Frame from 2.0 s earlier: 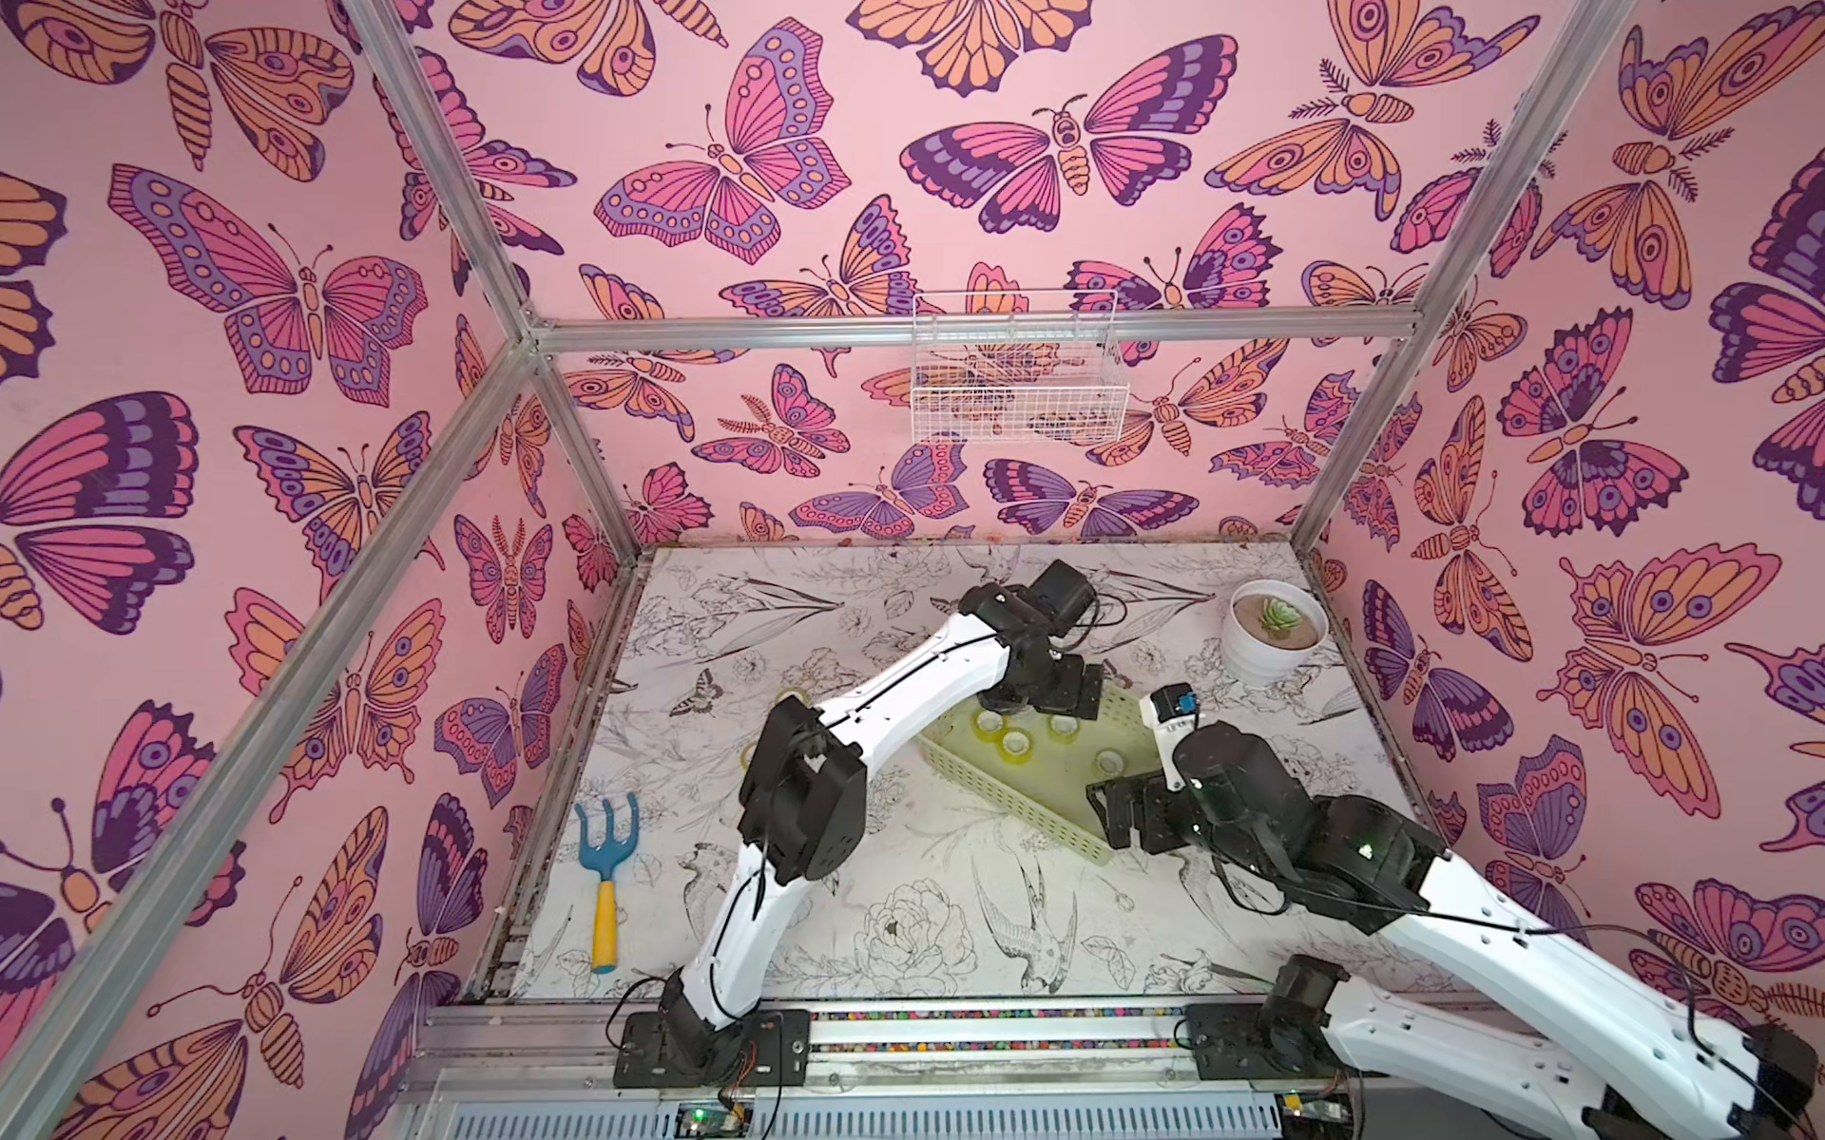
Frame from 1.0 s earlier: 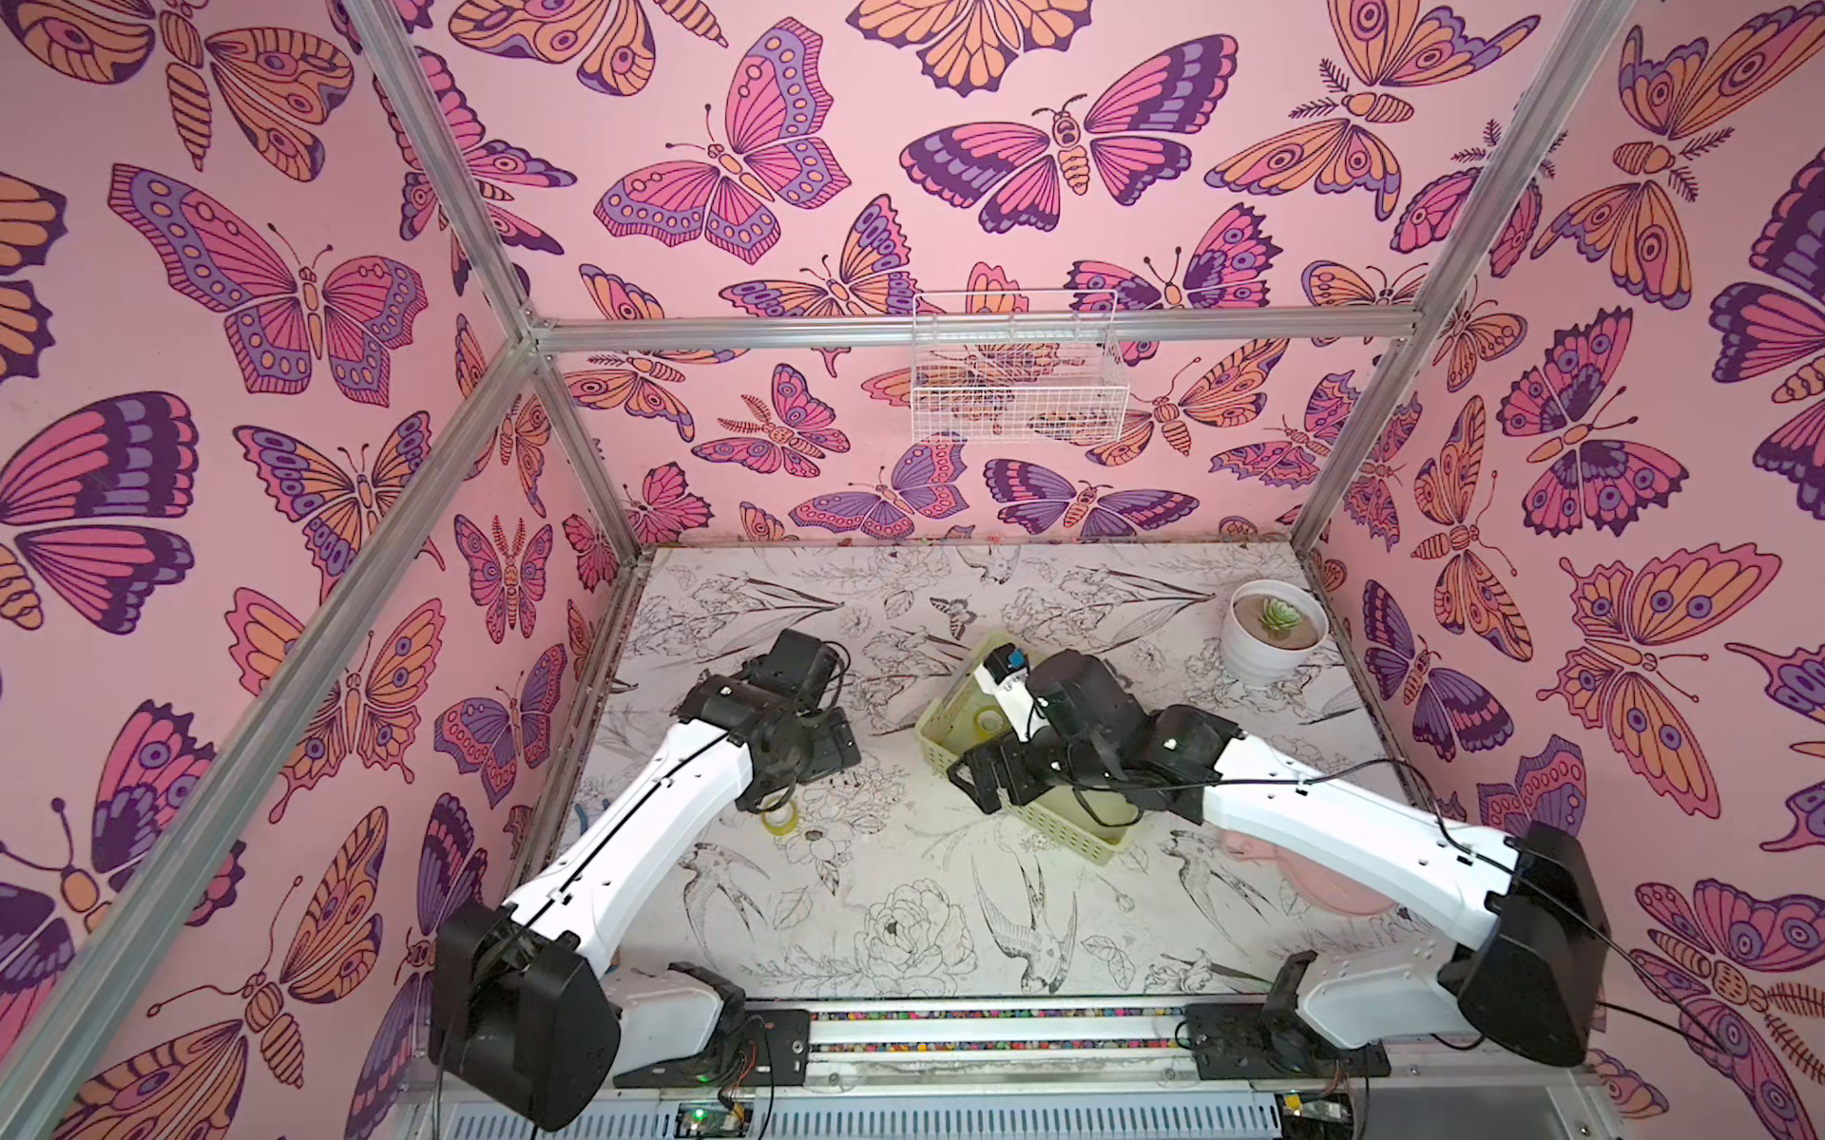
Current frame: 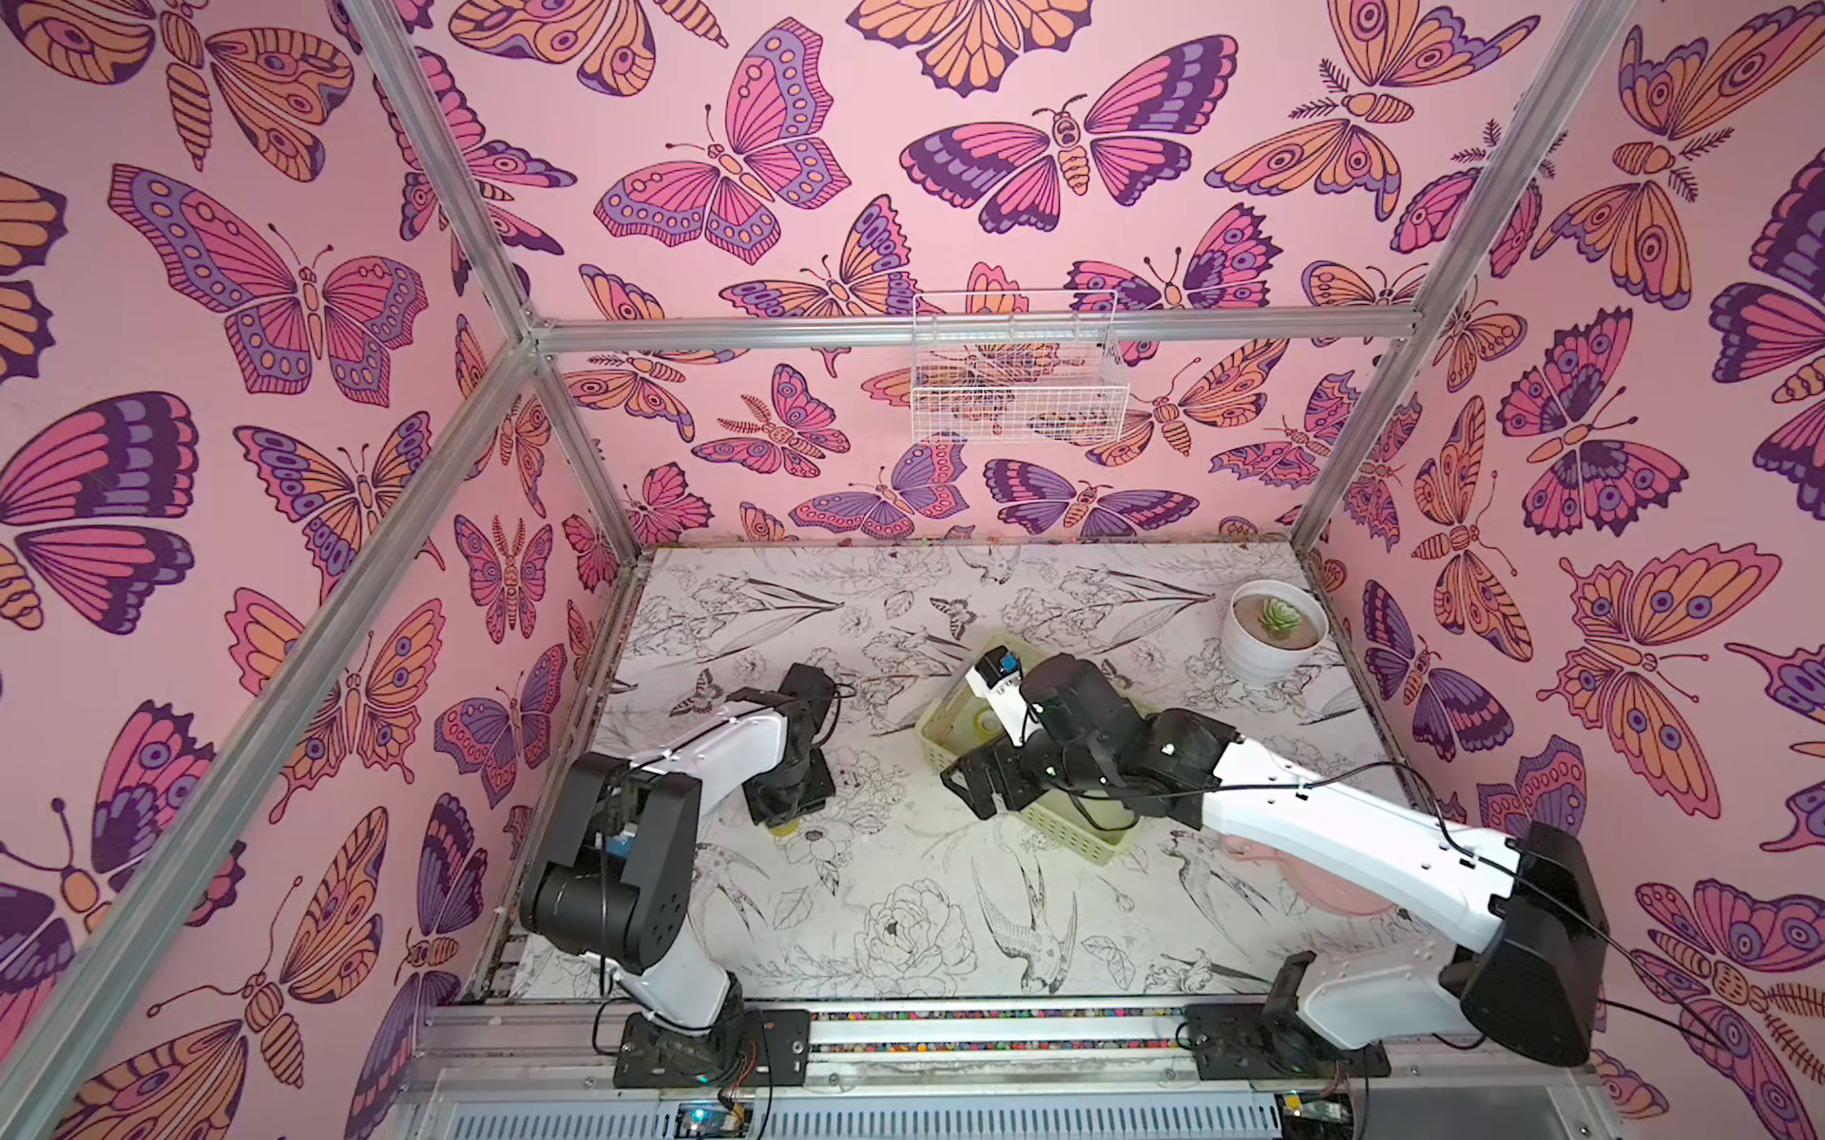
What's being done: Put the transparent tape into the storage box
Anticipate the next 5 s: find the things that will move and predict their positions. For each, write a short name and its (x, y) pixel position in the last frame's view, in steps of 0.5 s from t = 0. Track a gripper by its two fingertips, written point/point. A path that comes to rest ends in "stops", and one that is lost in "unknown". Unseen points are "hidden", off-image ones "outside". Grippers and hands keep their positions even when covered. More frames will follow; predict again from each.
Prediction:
transparent tape roll with yellow core: (781, 818) (793, 807) hidden hidden (1052, 761) (1052, 761) (1052, 761) (1052, 761) hidden hidden hidden
left gripper: (770, 826)/(807, 809) (779, 815)/(816, 798) (910, 715)/(938, 698) (1018, 742)/(1048, 733) (1052, 761)/(1087, 760) (1042, 760)/(1090, 765) (1071, 733)/(1094, 703) (1014, 722)/(1026, 674) (866, 730)/(908, 698) (795, 718)/(850, 696) (781, 706)/(828, 688)
right gripper: (941, 775)/(981, 818) (955, 772)/(990, 818) (1021, 767)/(1049, 821) (1102, 789)/(1127, 849) (1142, 803)/(1165, 868) (1144, 807)/(1167, 872) (1121, 801)/(1142, 864) (1065, 790)/(1092, 848) (987, 765)/(1019, 814) (940, 755)/(977, 797) (939, 752)/(976, 795)

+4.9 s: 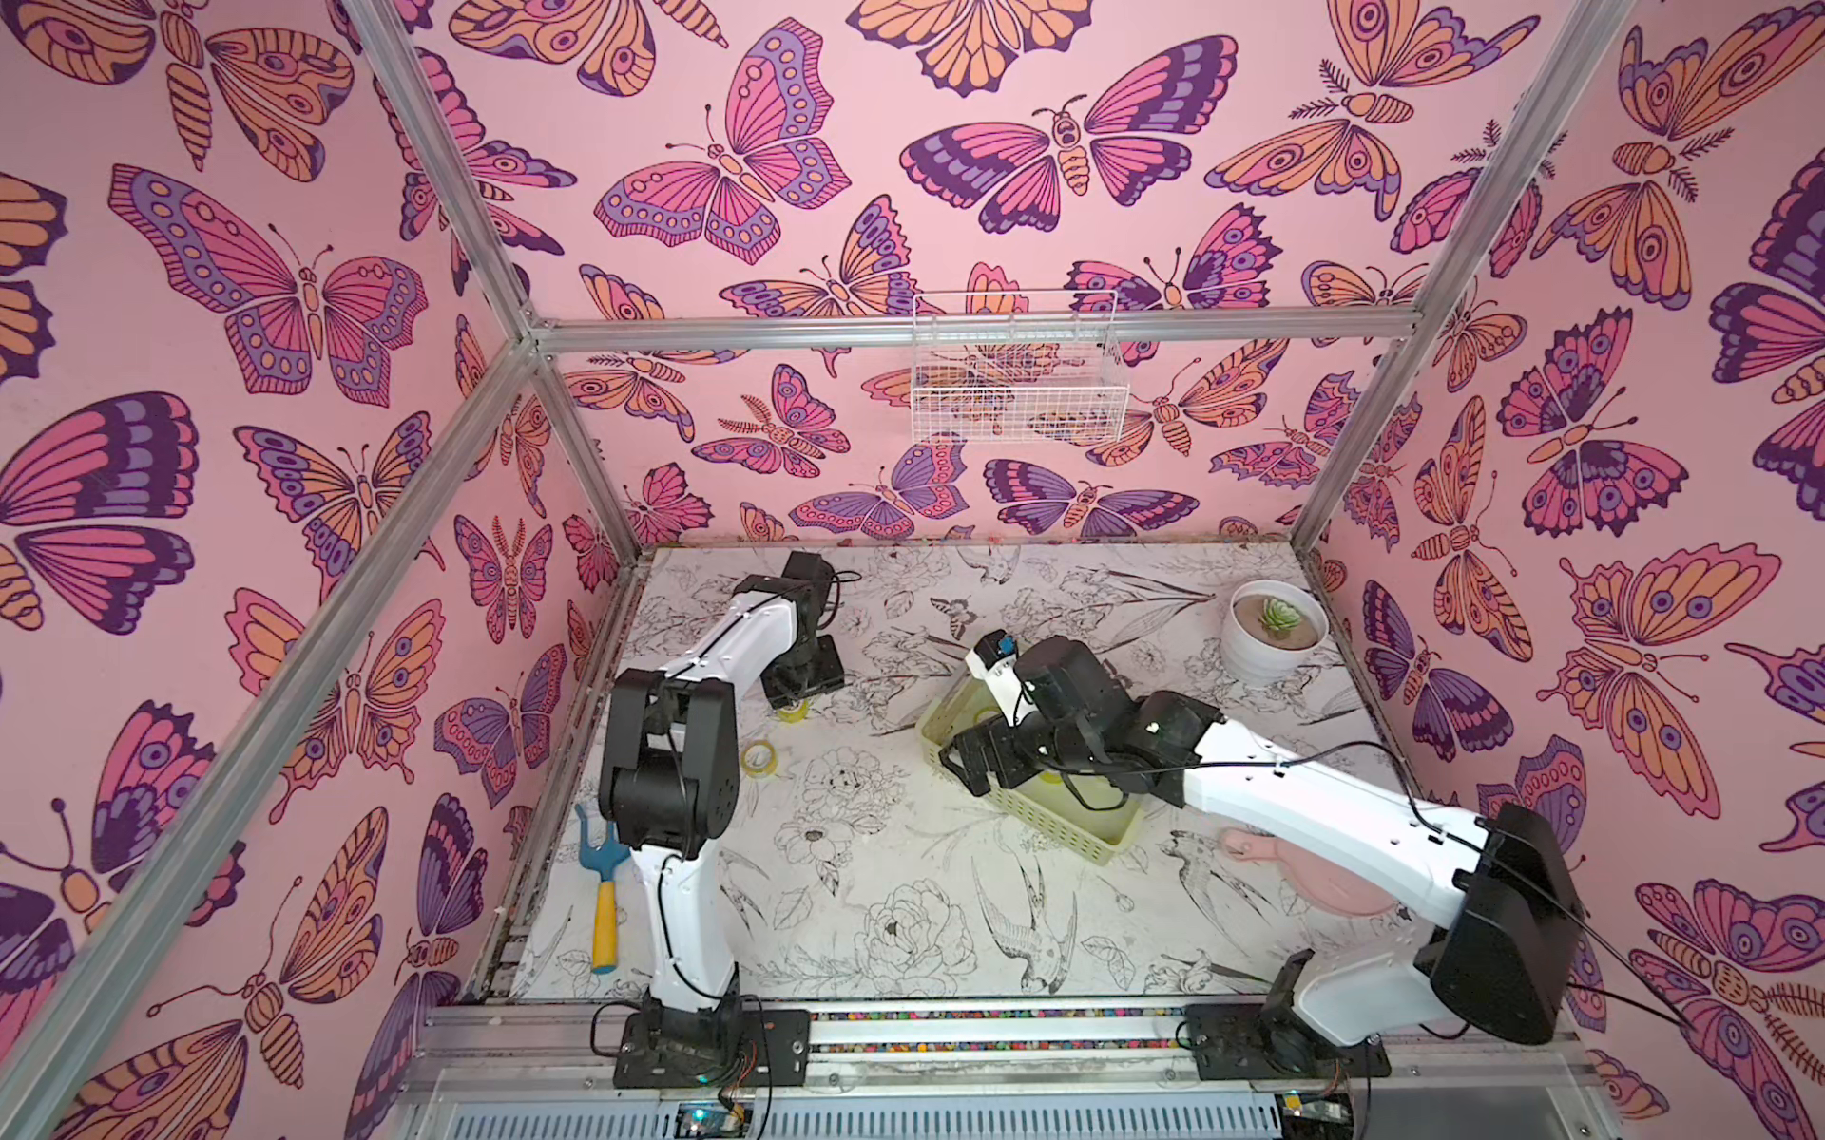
transparent tape roll with yellow core: (793, 704) (793, 704) (795, 708) (855, 699) hidden (1089, 798) (1082, 805) (1078, 809) (1078, 809) hidden (1078, 809)
left gripper: (781, 707)/(830, 687) (779, 704)/(821, 693) (780, 708)/(819, 697) (843, 701)/(878, 690) (976, 724)/(1009, 715) (1062, 778)/(1095, 775) (1071, 808)/(1109, 811) (1061, 792)/(1110, 794) (1065, 746)/(1090, 715) (989, 724)/(988, 673) (822, 754)/(861, 717)
right gripper: (938, 752)/(975, 795) (944, 752)/(978, 795) (954, 746)/(986, 793) (1004, 749)/(1032, 803) (1085, 766)/(1107, 828) (1147, 794)/(1167, 861) (1163, 810)/(1184, 878) (1157, 811)/(1180, 879) (1127, 803)/(1150, 868) (1056, 781)/(1082, 838) (980, 759)/(1013, 807)

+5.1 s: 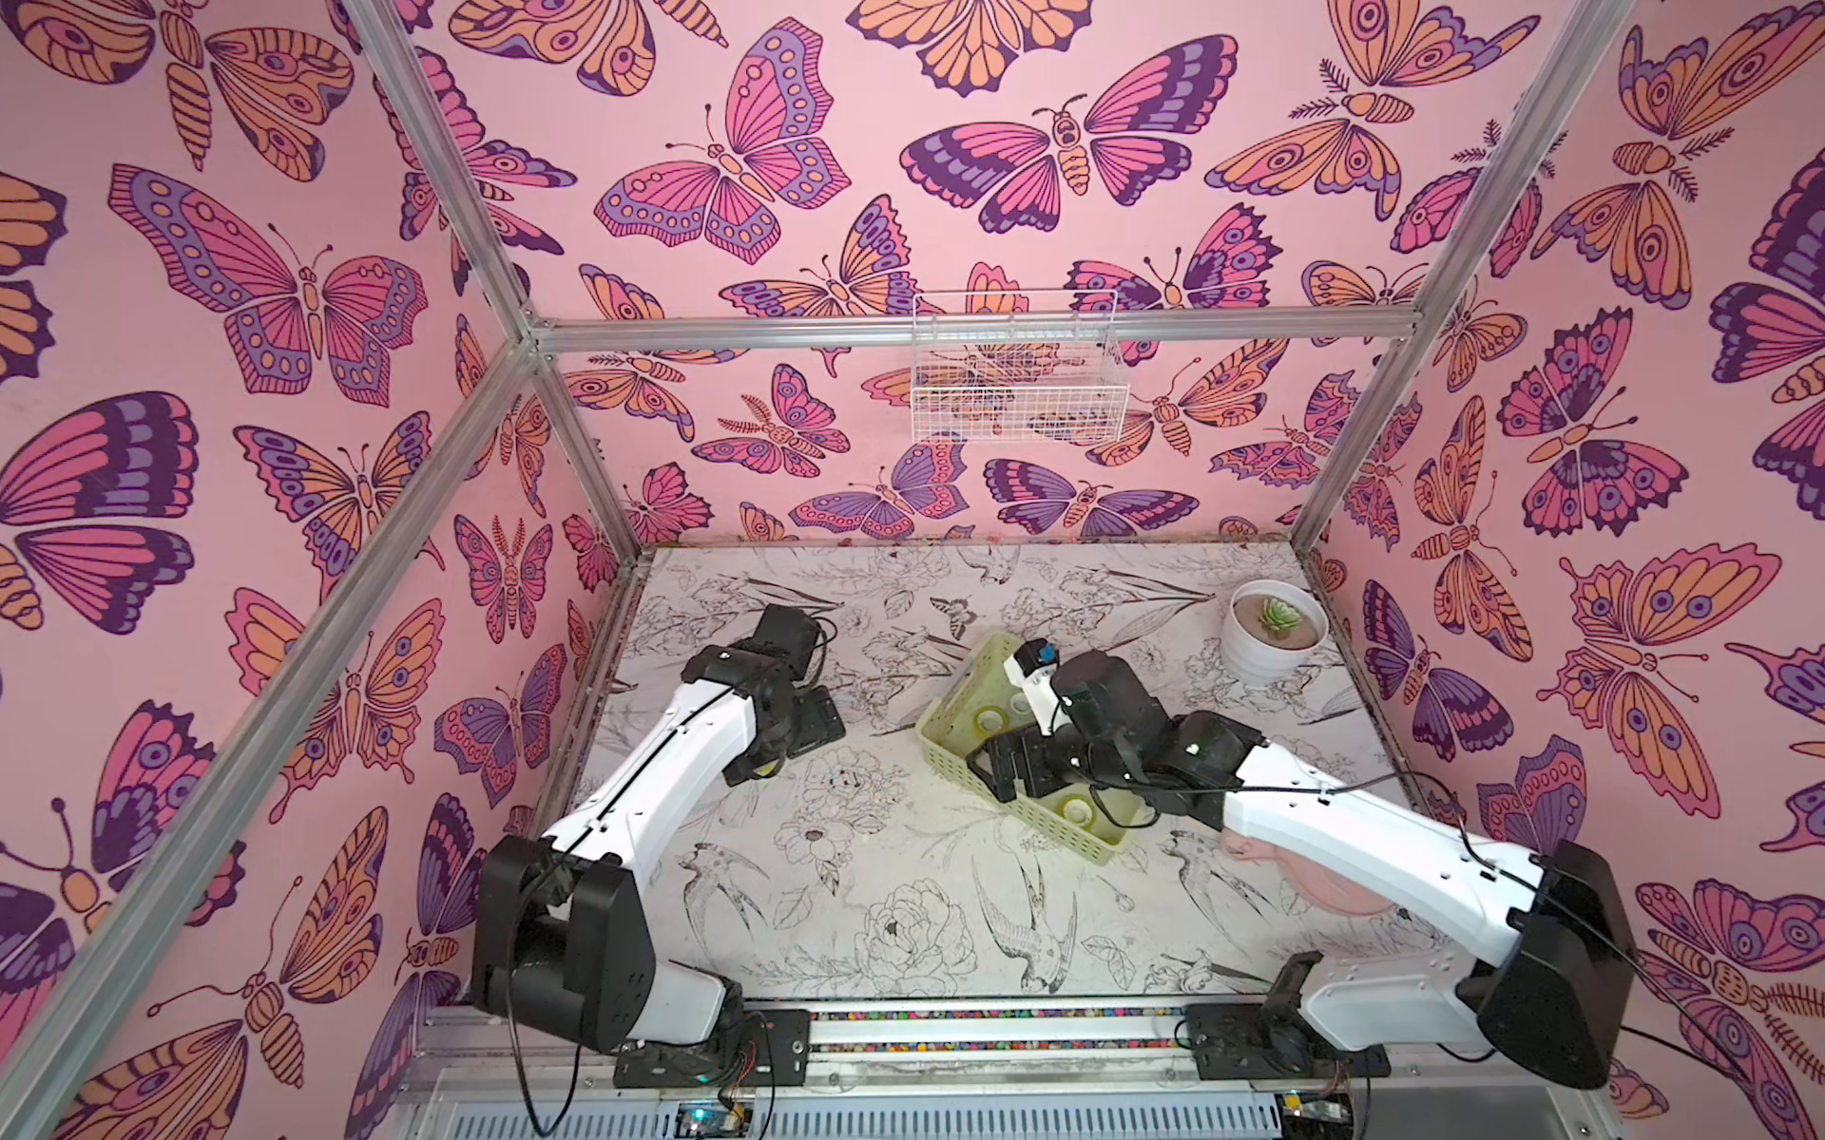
transparent tape roll with yellow core: (758, 758) (758, 758) (758, 758) (758, 758) (799, 735) (915, 676) hidden hidden hidden hidden hidden
left gripper: (784, 764)/(838, 732) (719, 778)/(761, 744) (733, 772)/(767, 741) (737, 768)/(769, 741) (779, 743)/(810, 718) (897, 680)/(924, 661) (1017, 689)/(1046, 676) (1072, 727)/(1104, 721) (1064, 730)/(1095, 724) stops
right gripper: (967, 755)/(1001, 801) (935, 758)/(972, 798) (930, 758)/(969, 798) (930, 758)/(969, 798) (954, 755)/(989, 803) (1019, 755)/(1047, 813) (1088, 757)/(1107, 822) (1121, 767)/(1135, 832) stops

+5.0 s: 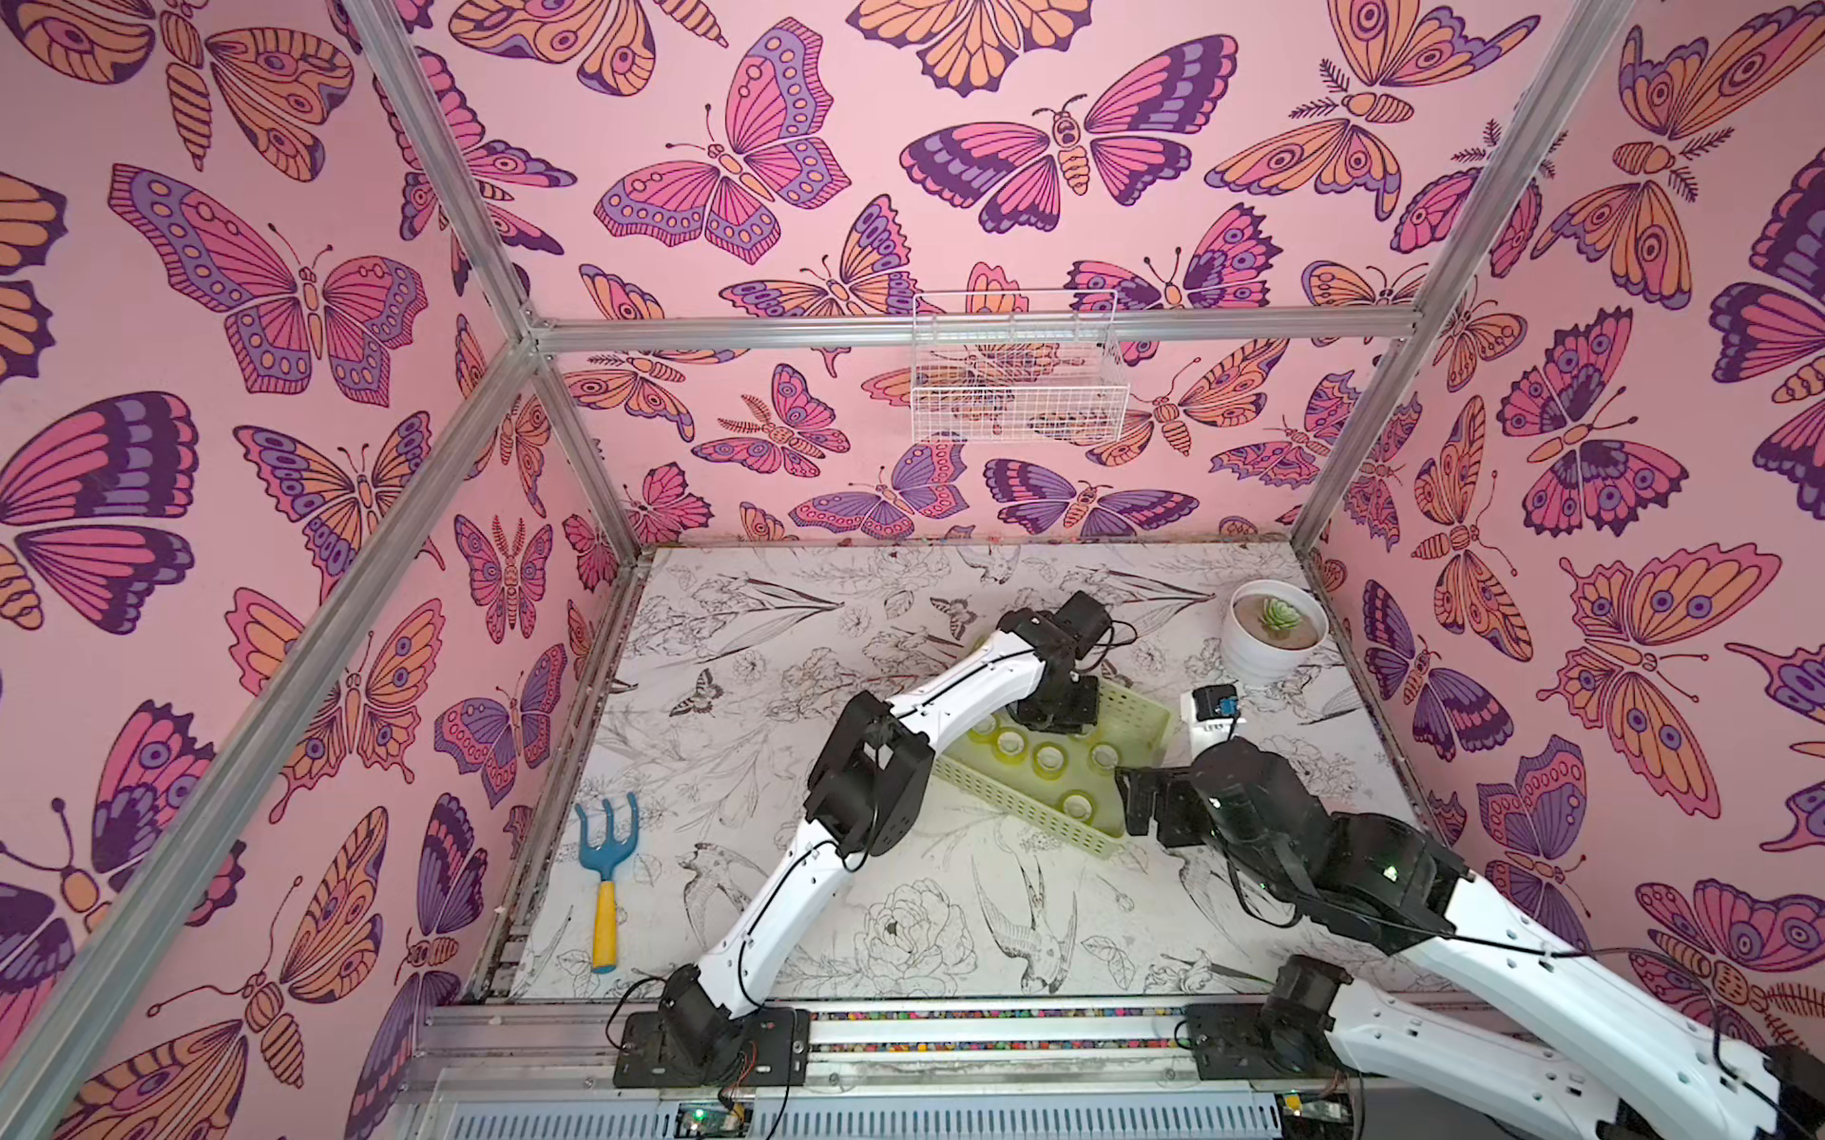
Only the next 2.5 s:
left gripper: (1055, 732)/(1089, 724) (1049, 730)/(1085, 726) (1067, 711)/(1085, 679) (1000, 690)/(1006, 640) (854, 690)/(874, 660) (708, 690)/(742, 680)
right gripper: (1118, 769)/(1132, 835) (1118, 769)/(1132, 835) (1118, 763)/(1130, 828) (1138, 741)/(1153, 803) (1183, 724)/(1241, 771) (1229, 707)/(1329, 739)

